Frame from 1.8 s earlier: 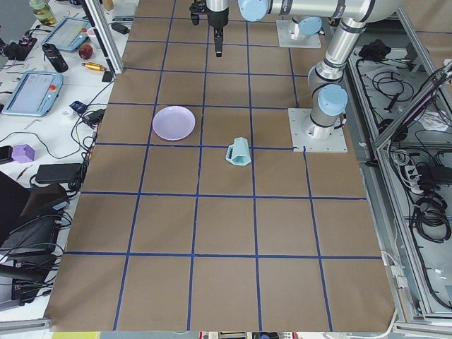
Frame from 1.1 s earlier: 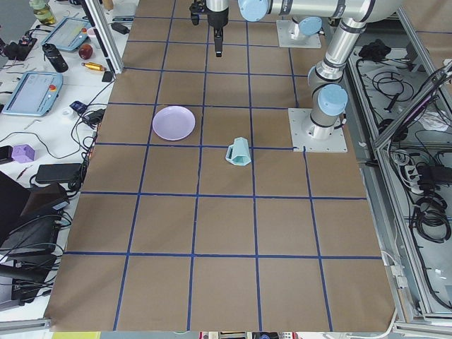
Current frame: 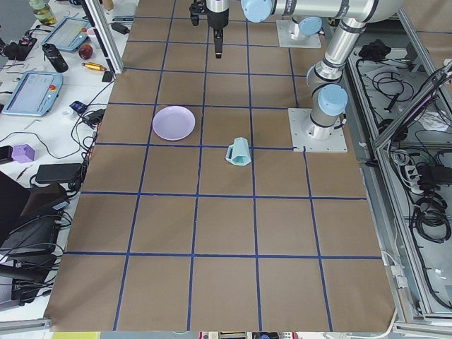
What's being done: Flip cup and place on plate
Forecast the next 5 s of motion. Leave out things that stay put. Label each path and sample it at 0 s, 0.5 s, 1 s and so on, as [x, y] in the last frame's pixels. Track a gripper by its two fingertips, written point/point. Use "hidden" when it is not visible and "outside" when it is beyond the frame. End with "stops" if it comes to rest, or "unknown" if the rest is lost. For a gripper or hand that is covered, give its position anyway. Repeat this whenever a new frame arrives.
black robot gripper: [218, 58]/[219, 47] [218, 71]/[218, 59] [222, 90]/[222, 78] [225, 110]/[225, 98] [229, 127]/[229, 115] [233, 141]/[233, 130] [236, 152]/[237, 142] [239, 156]/[240, 145] [239, 155]/[240, 145] [239, 154]/[240, 145] [239, 151]/[240, 145]

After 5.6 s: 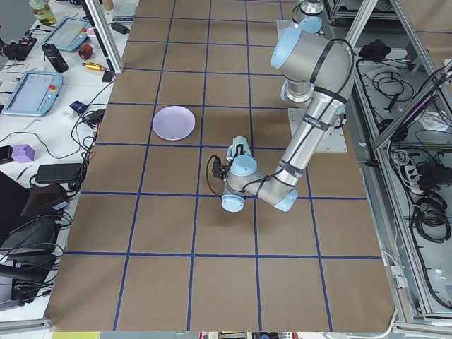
mint green faceted cup: [239, 150] hidden hidden [222, 98] [217, 97] [209, 96] [201, 94] [187, 101] [174, 108] [174, 112] [175, 114]
black robot gripper: [239, 148]/[240, 145] [234, 138]/[235, 135] [228, 123]/[229, 120] [222, 104]/[223, 100] [216, 94]/[217, 91] [210, 91]/[211, 87] [204, 87]/[205, 84] [192, 94]/[193, 91] [180, 102]/[182, 100] [180, 105]/[182, 103] [180, 107]/[183, 104]

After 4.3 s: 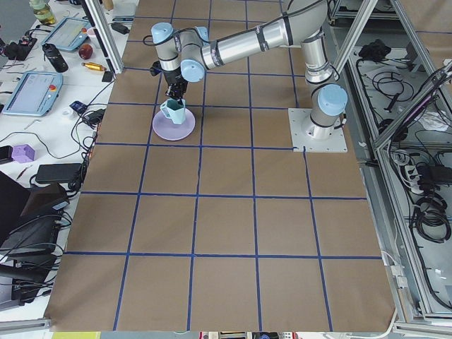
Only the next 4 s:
black robot gripper: [180, 105]/[182, 102] [180, 107]/[183, 104] [180, 109]/[183, 105] [178, 102]/[186, 94] [177, 95]/[190, 82] [193, 76]/[201, 64] [210, 59]/[212, 47] [215, 54]/[216, 43] [218, 53]/[219, 42]

